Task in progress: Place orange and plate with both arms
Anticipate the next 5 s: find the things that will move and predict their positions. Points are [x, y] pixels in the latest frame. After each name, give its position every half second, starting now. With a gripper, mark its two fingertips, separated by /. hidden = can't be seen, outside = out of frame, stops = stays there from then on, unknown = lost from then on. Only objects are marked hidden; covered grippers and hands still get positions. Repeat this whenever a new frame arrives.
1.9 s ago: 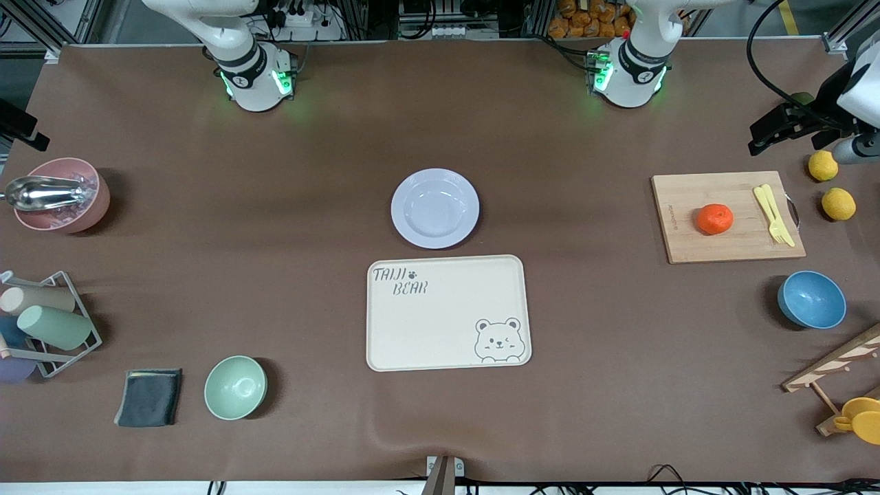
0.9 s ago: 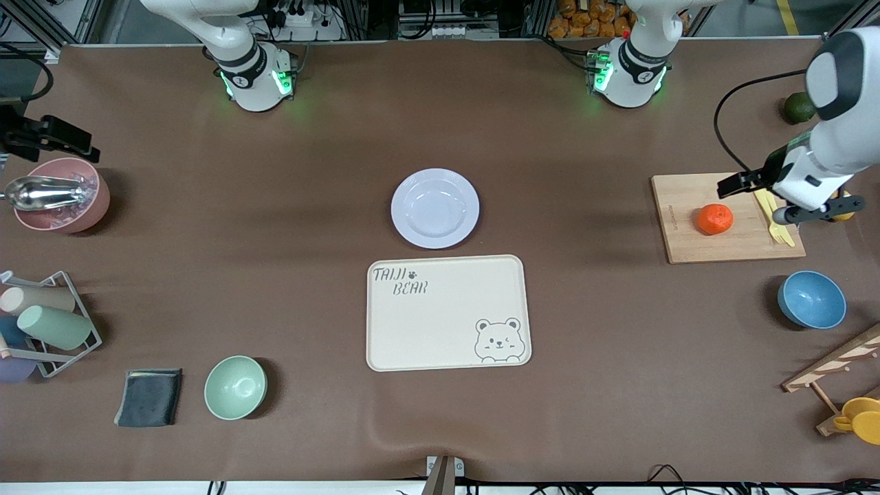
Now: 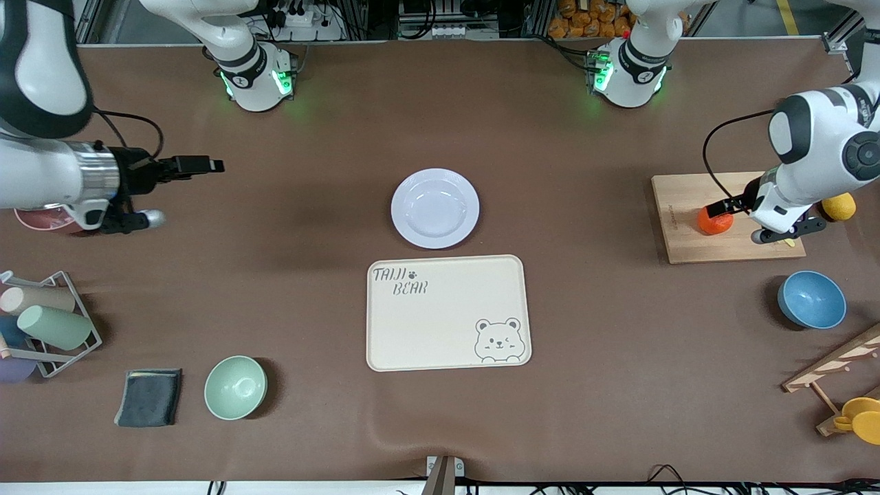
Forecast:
orange: [714, 219] [714, 219] [713, 219] [707, 221] [665, 221] [565, 212] hidden [438, 197] [436, 198] hidden [436, 198]
robot's left gripper: [712, 214]/[749, 205] [705, 222]/[740, 213] [703, 225]/[737, 217] [703, 226]/[727, 220] [671, 231]/[698, 228] [560, 219]/[588, 215] [466, 191]/[491, 186] [425, 199]/[449, 193] [420, 206]/[452, 198] [444, 210]/[482, 197] [491, 217]/[533, 200]
robot's right gripper: [190, 173]/[220, 166] [211, 177]/[239, 169] [213, 190]/[241, 180] [219, 201]/[248, 189] [226, 214]/[257, 200] [223, 216]/[254, 202] [224, 217]/[255, 203] [225, 223]/[256, 209] [275, 223]/[305, 211] [324, 217]/[352, 207] [354, 208]/[380, 203]

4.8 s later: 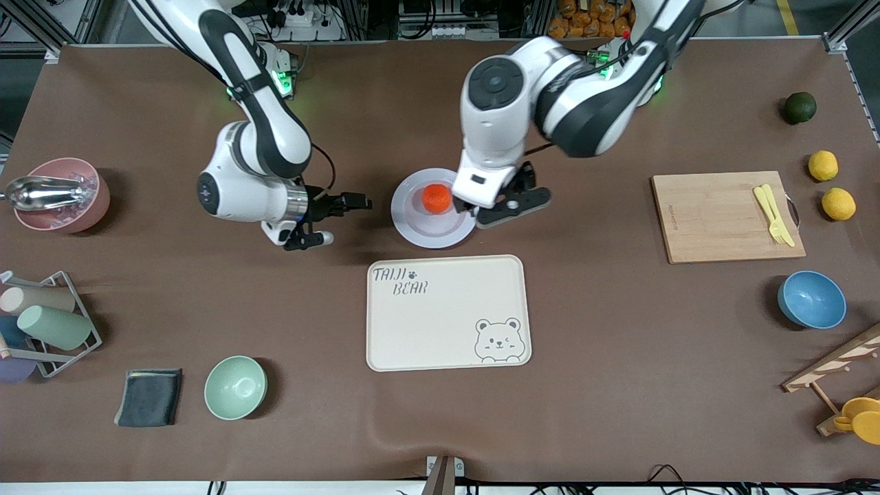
orange: [436, 198] [436, 198] [436, 198] [436, 198] [444, 199] [455, 204] [465, 209] [473, 210] [493, 218] [496, 229] [477, 268]
white plate: [435, 208] [435, 208] [435, 208] [435, 208] [444, 209] [455, 215] [465, 219] [473, 221] [483, 216] [483, 223] [463, 259]
robot's left gripper: [472, 212]/[513, 197] [502, 220]/[545, 202] [542, 227]/[588, 210] [579, 226]/[629, 212] [621, 213]/[674, 201] [671, 196]/[727, 187] [731, 187]/[789, 181] [744, 178]/[802, 174] [755, 174]/[813, 170] stops
robot's right gripper: [342, 212]/[368, 205] [366, 202]/[391, 200] [379, 200]/[404, 200] [380, 200]/[404, 200] [406, 197]/[413, 197] [417, 199]/[420, 198] [426, 202]/[428, 202] [435, 202]/[437, 202] [448, 193]/[449, 192] [452, 191]/[453, 190] [423, 231]/[423, 230]

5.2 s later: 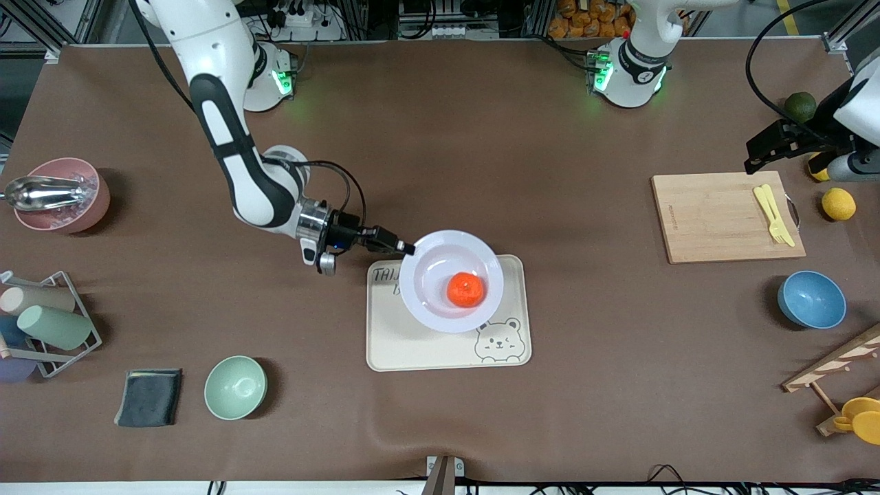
orange: [466, 290] [461, 314] [457, 323] stops
white plate: [451, 281] [448, 306] [445, 317] stops
robot's left gripper: [750, 169]/[809, 168] [746, 164]/[805, 162] [748, 160]/[807, 159] [750, 160]/[810, 159] [751, 159]/[811, 158] [742, 156]/[803, 156] [741, 155]/[801, 155] [740, 153]/[800, 153] stops
robot's right gripper: [415, 251]/[415, 250] [415, 277]/[415, 277] [409, 289]/[411, 288] [374, 303]/[385, 296] [336, 313]/[353, 305] [271, 311]/[296, 303] [149, 284]/[183, 275] [96, 229]/[140, 228] [45, 199]/[95, 203] [33, 192]/[86, 195] [33, 192]/[86, 194]

